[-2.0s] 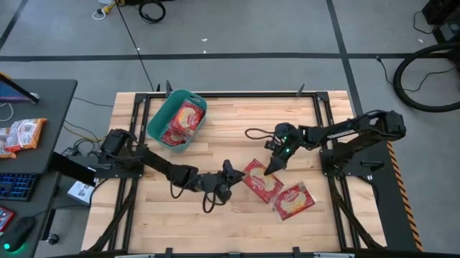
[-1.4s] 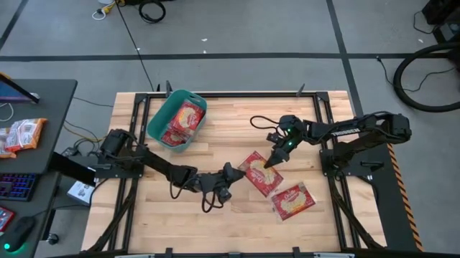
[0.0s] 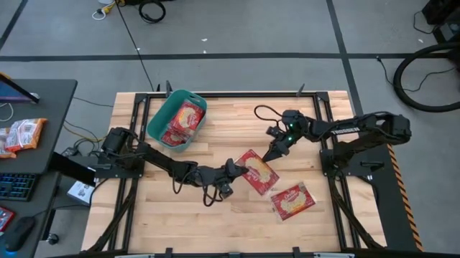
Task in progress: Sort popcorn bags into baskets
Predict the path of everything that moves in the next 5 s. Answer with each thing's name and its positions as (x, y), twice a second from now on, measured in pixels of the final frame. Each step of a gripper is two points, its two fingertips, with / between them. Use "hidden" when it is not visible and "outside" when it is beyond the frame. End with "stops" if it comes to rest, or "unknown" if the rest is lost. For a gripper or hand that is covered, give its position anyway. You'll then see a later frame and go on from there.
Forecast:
red popcorn bag: (257, 172) (234, 145) (211, 118) (201, 112) (190, 113) (186, 116) (186, 119) (186, 118) (185, 117) (184, 115) (183, 113)
robot's left gripper: (249, 170)/(248, 170) (235, 152)/(235, 152) (207, 124)/(208, 125) (197, 117)/(197, 118) (184, 117)/(185, 119) (177, 117)/(178, 118) (179, 119)/(180, 120) (186, 122)/(189, 130) (199, 122)/(202, 129) (197, 108)/(200, 115) (197, 120)/(199, 127)
robot's right gripper: (262, 162)/(262, 161) (266, 143)/(266, 141) (268, 132)/(268, 130) (269, 134)/(269, 131) (268, 134)/(269, 131) (268, 135)/(269, 133) stops

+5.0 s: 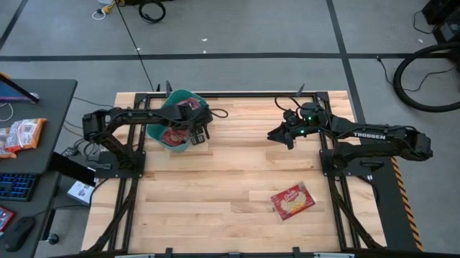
red popcorn bag: (293, 201) (293, 201) (293, 201) (293, 201) (293, 201) (293, 201) (293, 201) (286, 194) (275, 182) (270, 177) (270, 177)
teal plastic basket: (177, 120) (172, 117) (170, 115) stops
red popcorn bag: (176, 132) (170, 128) (166, 125) stops
robot's left gripper: (197, 120)/(199, 127) (184, 117)/(186, 125) (175, 116)/(176, 124) (181, 119)/(182, 127) (215, 144)/(215, 152) (227, 150)/(226, 159) (238, 156)/(237, 165) (239, 166)/(238, 174) (244, 166)/(242, 175) (255, 168)/(254, 176) (257, 166)/(256, 174)
robot's right gripper: (267, 138)/(268, 135) (267, 137)/(267, 134) (267, 138)/(267, 134) (267, 139)/(268, 136) (277, 170)/(277, 166) (289, 192)/(288, 187) (293, 201)/(293, 195) (288, 197)/(288, 193) (269, 180)/(269, 175) (274, 185)/(273, 180) (272, 188)/(271, 180)

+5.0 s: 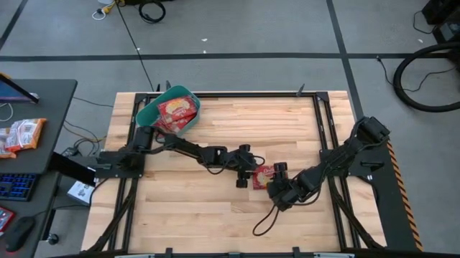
red popcorn bag: (270, 177) (270, 176) (270, 176) (269, 174) (273, 171) (270, 168) (265, 168) (263, 169) stops
robot's right gripper: (272, 188)/(271, 180) (272, 190)/(270, 181) (270, 187)/(268, 179) (268, 179)/(268, 177) (274, 173)/(274, 173) (270, 171)/(270, 170) (268, 174)/(268, 174) (268, 174)/(268, 173) (266, 172)/(266, 171) (262, 172)/(262, 172) (262, 173)/(262, 172)

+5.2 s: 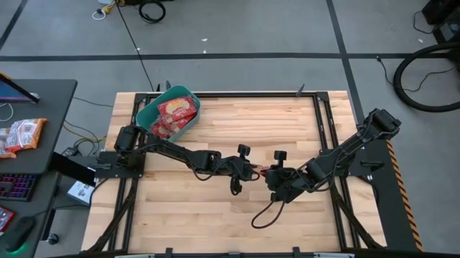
red popcorn bag: (262, 171) (257, 161) (238, 140) (199, 119) (180, 112) (176, 111) (176, 110) stops
robot's left gripper: (256, 166)/(256, 168) (249, 158)/(249, 160) (227, 141)/(227, 143) (190, 122)/(190, 123) (170, 114)/(171, 115) (167, 111)/(167, 113) (167, 108)/(167, 110) (169, 113)/(171, 119) (156, 114)/(160, 120) (191, 125)/(193, 131) (199, 129)/(201, 135)
robot's right gripper: (262, 173)/(262, 172) (269, 168)/(271, 161) (277, 162)/(279, 152) (272, 155)/(275, 146) (268, 154)/(271, 144) (262, 155)/(264, 145) (262, 154)/(264, 145) (262, 156)/(263, 147) (261, 156)/(263, 147) (261, 157)/(262, 148) (265, 151)/(266, 143)

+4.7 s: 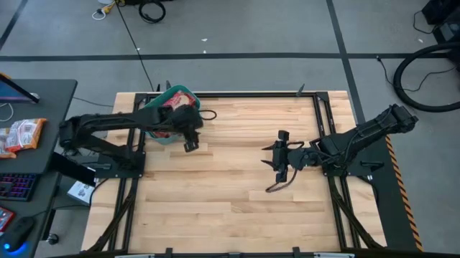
robot's left gripper: (198, 128)/(199, 135) (199, 133)/(200, 139) (192, 132)/(193, 138) (186, 131)/(188, 137) (182, 132)/(184, 138) stops
robot's right gripper: (262, 159)/(262, 150) (268, 149)/(269, 142) (279, 141)/(281, 134) (289, 133)/(290, 127) (291, 127)/(293, 122) stops

